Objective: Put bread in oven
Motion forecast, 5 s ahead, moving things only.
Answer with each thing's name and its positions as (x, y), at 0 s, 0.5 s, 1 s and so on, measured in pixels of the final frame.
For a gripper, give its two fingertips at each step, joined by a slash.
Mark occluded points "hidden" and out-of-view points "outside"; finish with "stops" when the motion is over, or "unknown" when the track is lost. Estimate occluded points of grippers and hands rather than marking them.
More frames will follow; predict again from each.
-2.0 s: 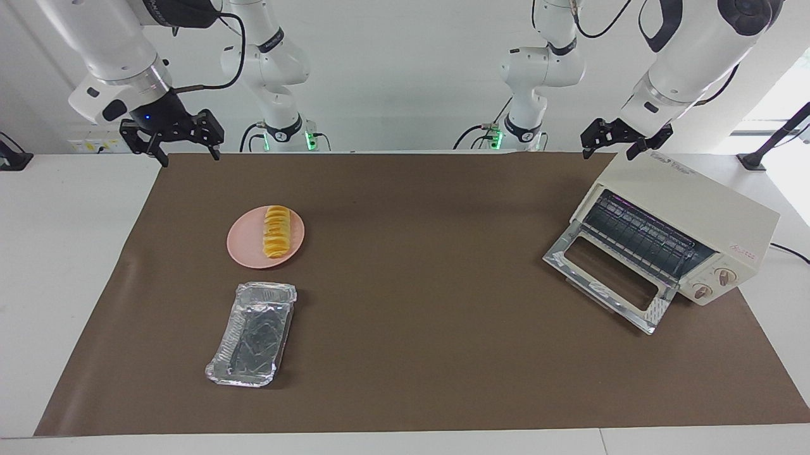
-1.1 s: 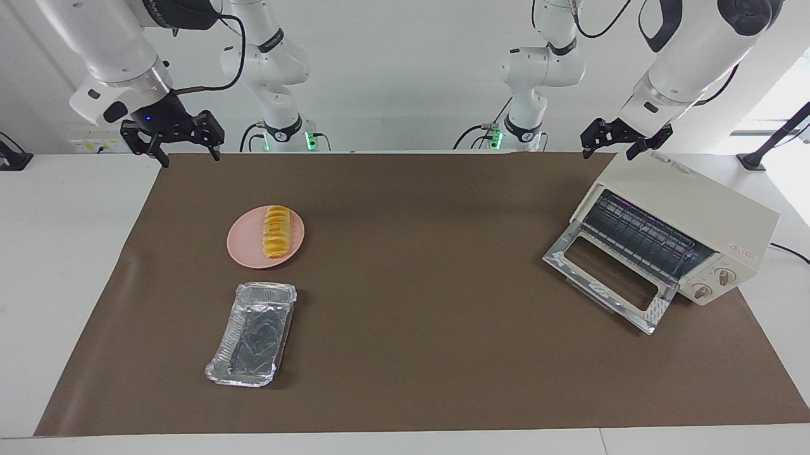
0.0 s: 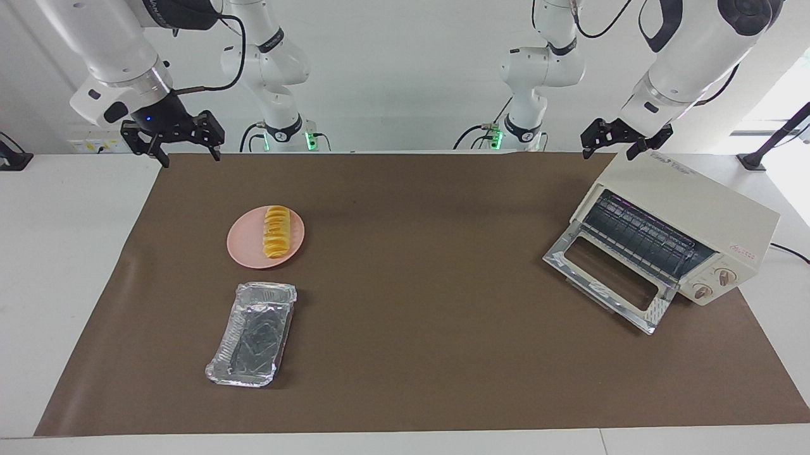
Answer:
yellow ridged bread: (277, 231) (277, 231) (277, 231) (277, 231) (277, 231) (277, 231) (277, 231) (277, 231) (277, 232) (275, 230) (262, 220)
robot's right gripper: (168, 163)/(216, 157) (168, 163)/(216, 157) (172, 162)/(219, 156) (190, 170)/(234, 164) (229, 190)/(268, 182) (245, 225)/(281, 218) (258, 242)/(291, 234) (260, 243)/(293, 234) (266, 247)/(290, 240) (275, 246)/(281, 244) (264, 235)/(268, 234)

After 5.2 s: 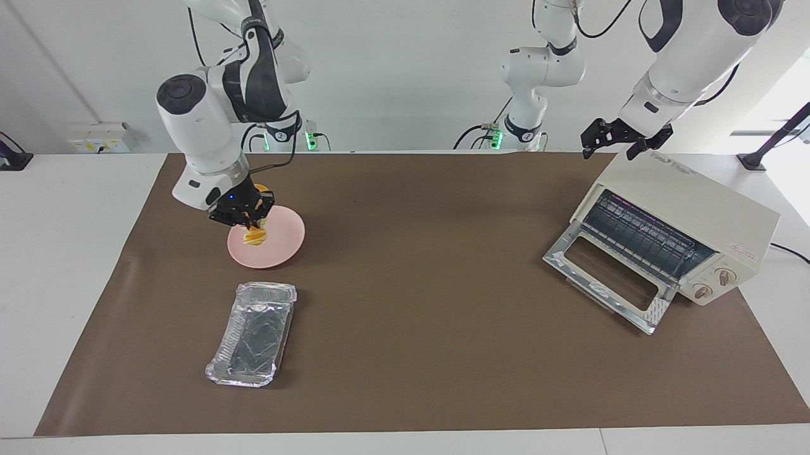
yellow ridged bread: (257, 216) (250, 248) (251, 284) (253, 319) (258, 336) (261, 341) stops
robot's right gripper: (250, 230)/(255, 229) (242, 263)/(247, 262) (249, 312)/(254, 310) (247, 339)/(252, 337) (250, 355)/(254, 354) (241, 356)/(262, 351) (207, 342)/(251, 333) (187, 326)/(232, 317) (189, 342)/(233, 332) (196, 348)/(239, 338) (200, 347)/(241, 338)

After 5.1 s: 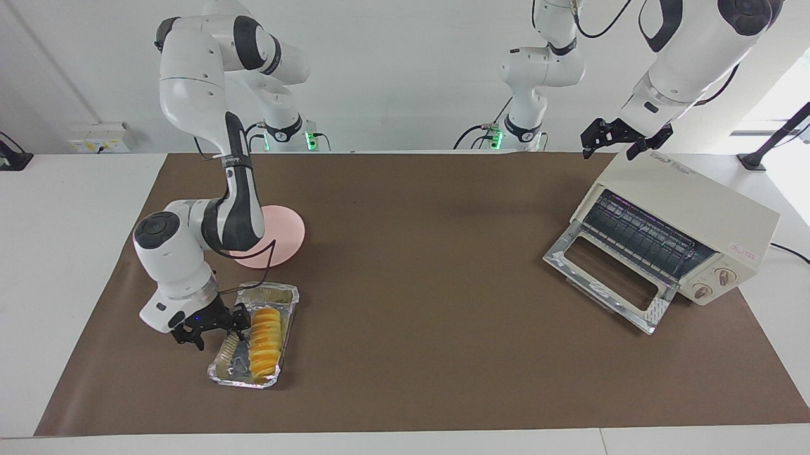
yellow ridged bread: (265, 341) (259, 339) (277, 317) (320, 289) (415, 259) (451, 259) stops
aluminium foil tray: (254, 335) (248, 333) (268, 311) (314, 282) (412, 250) (450, 251) stops
robot's left gripper: (588, 156)/(629, 156) (588, 156)/(629, 156) (588, 156)/(629, 156) (588, 156)/(629, 156) (588, 156)/(629, 156) (588, 156)/(629, 156) (588, 156)/(629, 156) (582, 152)/(624, 154) (547, 161)/(589, 162) (437, 223)/(474, 222) (399, 253)/(433, 250)
robot's right gripper: (202, 347)/(240, 338) (222, 345)/(226, 344) (223, 339)/(224, 339) (278, 293)/(279, 292) (390, 254)/(391, 254) (425, 263)/(426, 263) (424, 265)/(425, 265) (410, 254)/(434, 254) (332, 245)/(373, 248) (230, 249)/(275, 244) (192, 224)/(239, 217)

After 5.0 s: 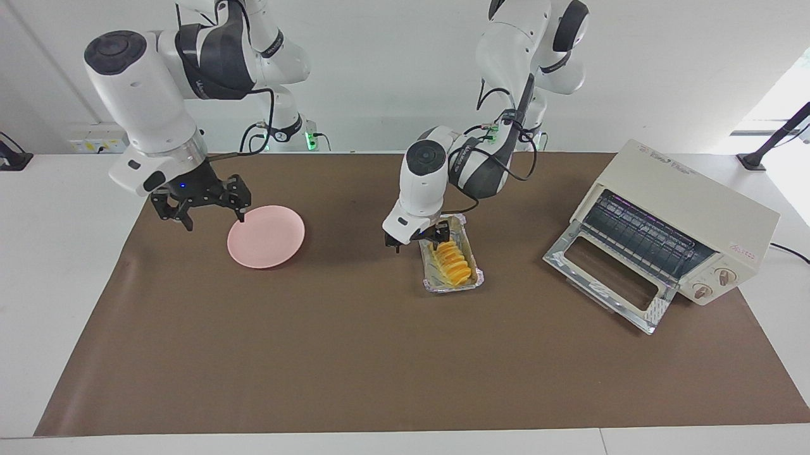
yellow ridged bread: (449, 258) (449, 259) (458, 259) (514, 256) (596, 253) (627, 249) (640, 240) (644, 236) stops
aluminium foil tray: (448, 253) (448, 253) (456, 253) (510, 252) (591, 250) (629, 248) (641, 240) (643, 236) stops
robot's left gripper: (399, 252)/(433, 250) (406, 258)/(429, 254) (424, 256)/(424, 255) (476, 261)/(477, 261) (570, 269)/(570, 269) (609, 263)/(609, 263) (622, 251)/(623, 251) (622, 244)/(623, 244) (619, 256)/(633, 239) (627, 265)/(655, 240) (630, 195)/(670, 184)
robot's right gripper: (192, 226)/(240, 219) (181, 181)/(228, 176) (184, 179)/(230, 175) (177, 167)/(224, 163) stops

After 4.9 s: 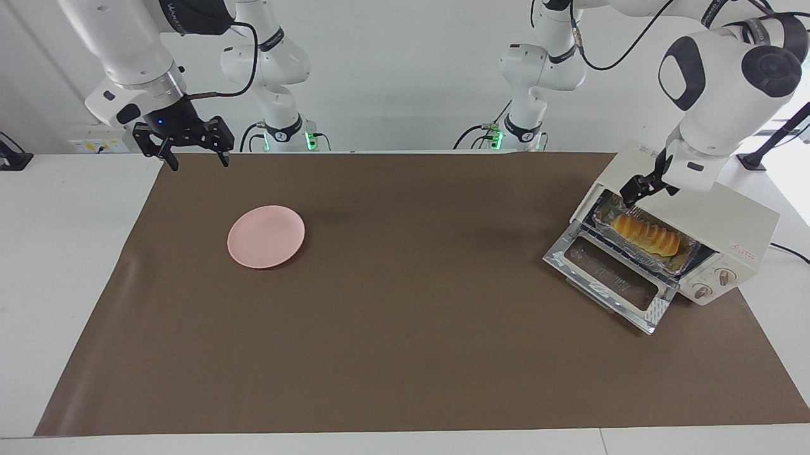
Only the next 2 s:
robot's left gripper: (631, 204)/(671, 192) (615, 174)/(658, 171) (613, 161)/(656, 160) (597, 159)/(639, 160) (591, 161)/(633, 163)

